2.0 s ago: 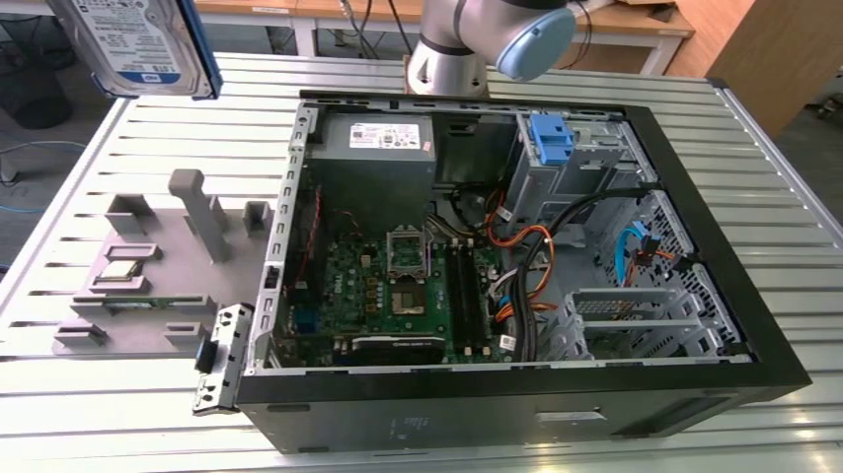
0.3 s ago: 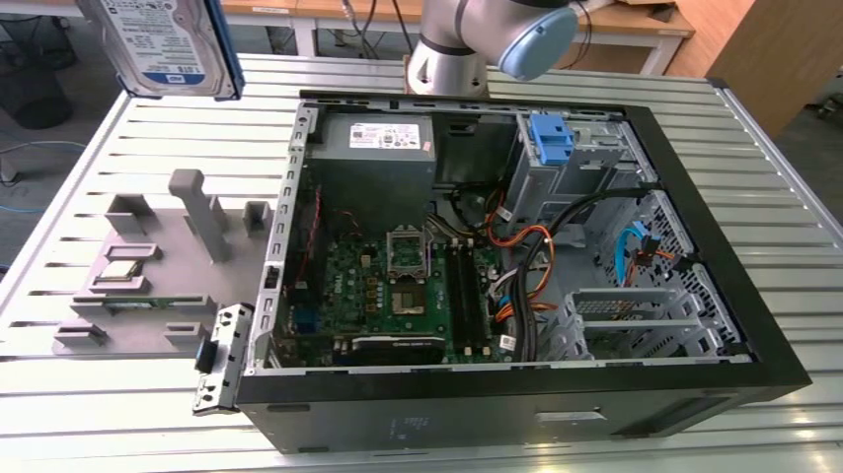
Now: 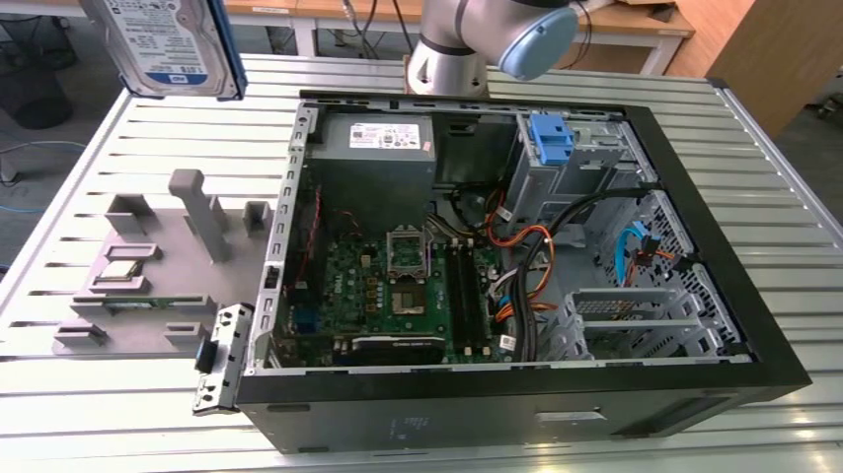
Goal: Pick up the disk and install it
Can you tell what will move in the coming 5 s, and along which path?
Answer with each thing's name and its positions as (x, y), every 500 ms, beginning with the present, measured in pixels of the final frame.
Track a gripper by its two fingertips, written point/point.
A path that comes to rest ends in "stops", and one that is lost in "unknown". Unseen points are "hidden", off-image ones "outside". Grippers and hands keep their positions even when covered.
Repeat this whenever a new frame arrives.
hard disk in blue caddy: (162, 28) (166, 28) (169, 28) (173, 28) (176, 28) (179, 28) (182, 28) (189, 28) (202, 29) (216, 29) (232, 29)

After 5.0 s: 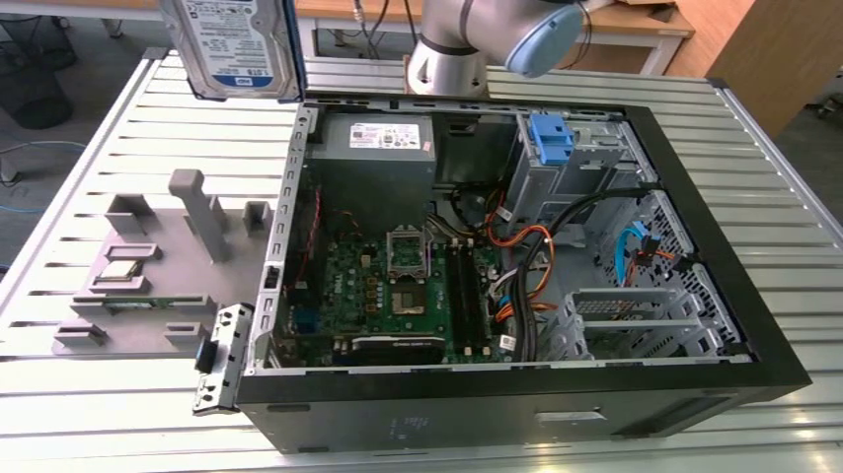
hard disk in blue caddy: (232, 29) (243, 29) (254, 29) (266, 30) (278, 30) (293, 30) (309, 30) (328, 32) (344, 32) (355, 32) (362, 33)

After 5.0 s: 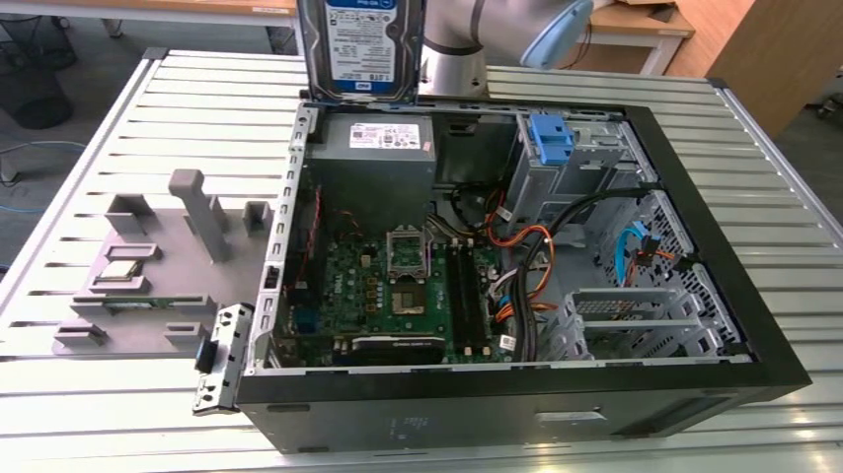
hard disk in blue caddy: (362, 33) (374, 33) (386, 33) (398, 33) (411, 34) (423, 35) (434, 36) (443, 37) (443, 41) stops
gripper: outside outside outside outside outside outside outside outside outside outside outside/(451, 5)

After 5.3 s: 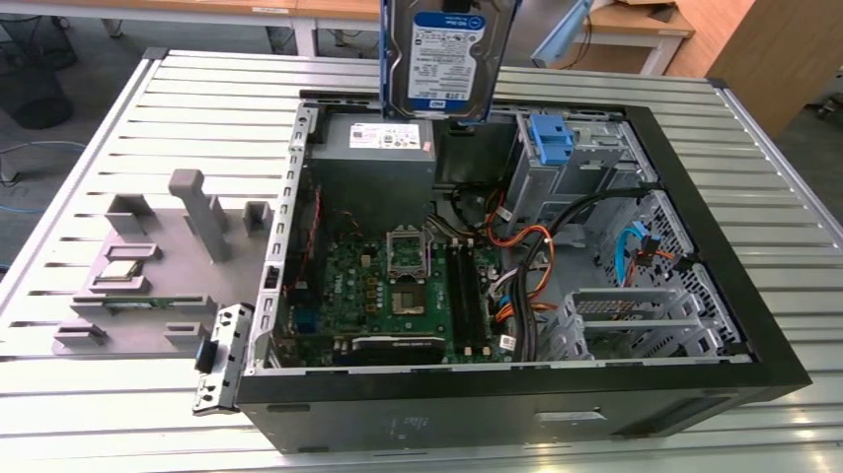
hard disk in blue caddy: (445, 49) (447, 55) (449, 62) (451, 68) (453, 75) (455, 81) (457, 88) (459, 95) (462, 101) (464, 106) (466, 111)
gripper: outside/(452, 9) outside/(454, 16) (453, 4)/(456, 23) (456, 11)/(458, 30) (458, 18)/(461, 38) (461, 25)/(463, 45) (463, 32)/(466, 53) (466, 40)/(469, 61) (468, 46)/(472, 68) (470, 51)/(474, 74) (472, 56)/(476, 80)

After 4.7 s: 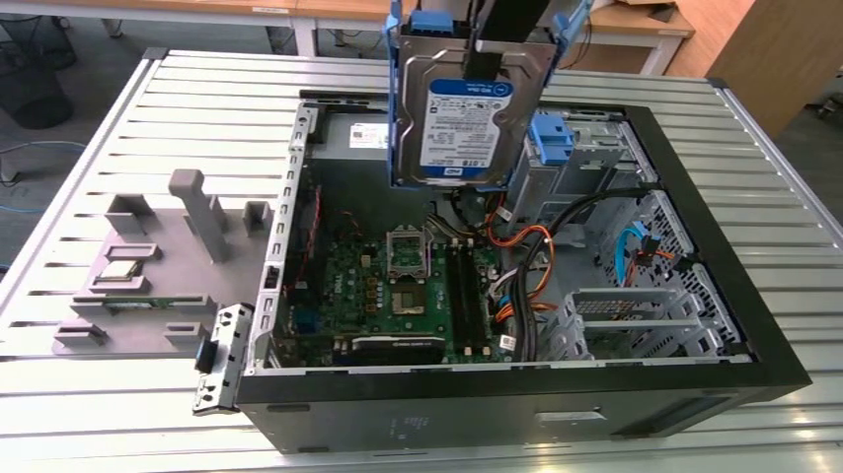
hard disk in blue caddy: (465, 108) (467, 113) (471, 120) (473, 124) (475, 127) (478, 130) (481, 130) (484, 131) (487, 131) (497, 131) (512, 131)
gripper: (471, 53)/(474, 76) (473, 58)/(477, 82) (476, 63)/(479, 87) (478, 68)/(482, 91) (479, 72)/(484, 96) (480, 73)/(484, 97) (480, 74)/(485, 98) (481, 74)/(485, 99) (489, 75)/(493, 99) (505, 75)/(510, 99) (519, 76)/(525, 100)

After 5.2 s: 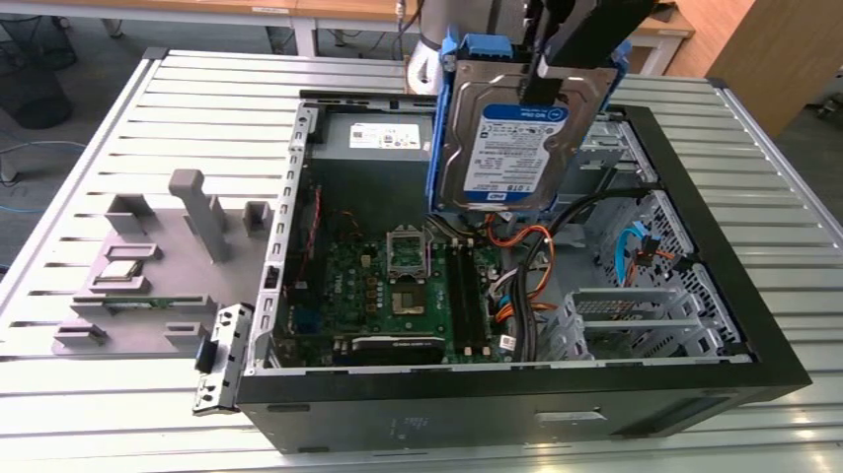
hard disk in blue caddy: (518, 131) (534, 131) (546, 132) (557, 133) (570, 133) (583, 133) (592, 134) (594, 135) stops
gripper: (525, 76)/(531, 100) (539, 77)/(547, 101) (553, 78)/(561, 101) (566, 78)/(574, 102) (580, 79)/(589, 102) (593, 79)/(603, 103) (602, 80)/(612, 103) stops

